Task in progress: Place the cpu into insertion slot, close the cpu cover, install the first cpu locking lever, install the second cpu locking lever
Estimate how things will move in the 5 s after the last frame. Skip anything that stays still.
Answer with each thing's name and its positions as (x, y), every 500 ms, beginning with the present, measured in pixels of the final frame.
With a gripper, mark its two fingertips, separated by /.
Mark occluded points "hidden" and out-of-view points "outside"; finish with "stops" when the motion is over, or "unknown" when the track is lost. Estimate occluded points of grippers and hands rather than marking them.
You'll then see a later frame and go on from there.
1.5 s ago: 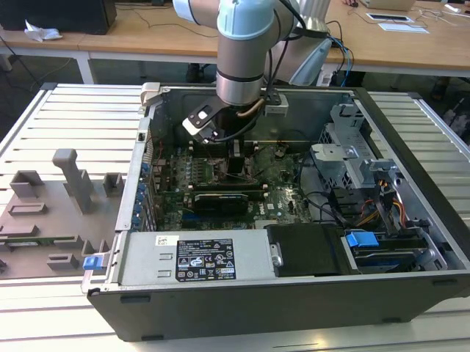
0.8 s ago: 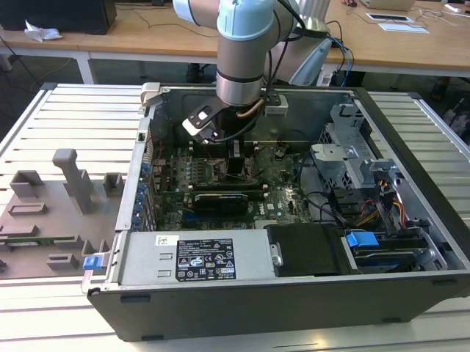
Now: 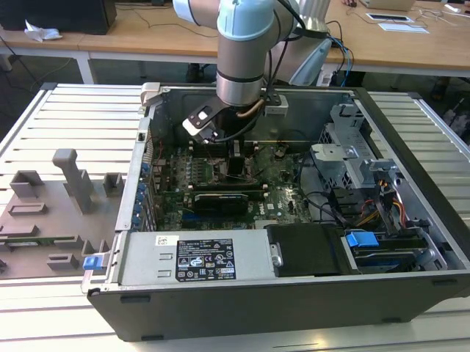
gripper: (232, 180)/(231, 164) (233, 171)/(232, 155) (233, 155)/(233, 151) (234, 146)/(234, 146) (234, 141)/(234, 141) (234, 141)/(234, 141) (234, 141)/(234, 141) (235, 141)/(235, 141) (246, 141)/(246, 141) (264, 141)/(264, 140) (278, 140)/(278, 140)

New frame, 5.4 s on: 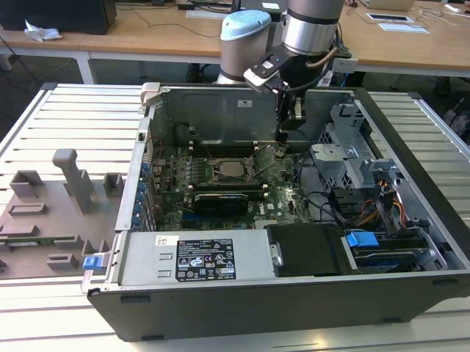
metal CPU cover: (261, 161) (261, 161) (261, 161) (260, 160) (258, 159) (254, 161) (248, 163) (243, 166) (237, 168) (232, 170) (232, 170)
gripper: (280, 142)/(279, 142) (280, 146)/(280, 146) (282, 149)/(282, 149) (280, 153)/(280, 153) (275, 154)/(275, 153) (271, 154)/(271, 154) (267, 154)/(267, 154) (263, 154)/(263, 154) (258, 154)/(258, 154) (254, 154)/(254, 154) (249, 154)/(249, 154)

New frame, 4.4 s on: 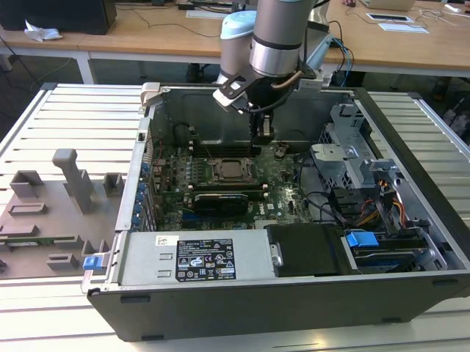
gripper: (254, 154)/(254, 154) (250, 154)/(250, 154) (245, 155)/(245, 155) (240, 155)/(240, 155) (236, 156)/(236, 155) (232, 157)/(232, 157) (226, 160)/(226, 160) (220, 163)/(220, 163) (217, 167)/(217, 167) (217, 168)/(217, 168) (223, 168)/(223, 168)

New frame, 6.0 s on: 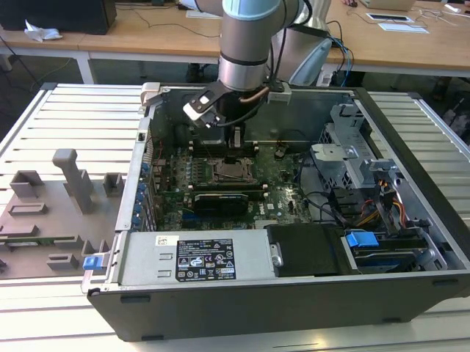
gripper: (230, 163)/(230, 163) (231, 154)/(231, 154) (229, 157)/(229, 157) (223, 163)/(223, 163) (221, 168)/(221, 168) (219, 169)/(219, 169) (219, 169)/(219, 169) (221, 169)/(221, 169) (228, 168)/(228, 167) (233, 164)/(233, 164) (234, 150)/(234, 150)

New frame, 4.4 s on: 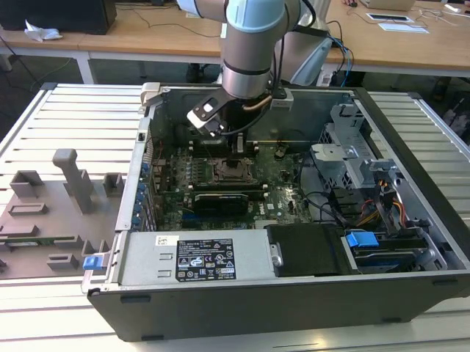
gripper: (233, 165)/(232, 165) (234, 152)/(234, 152) (234, 145)/(234, 145) stops

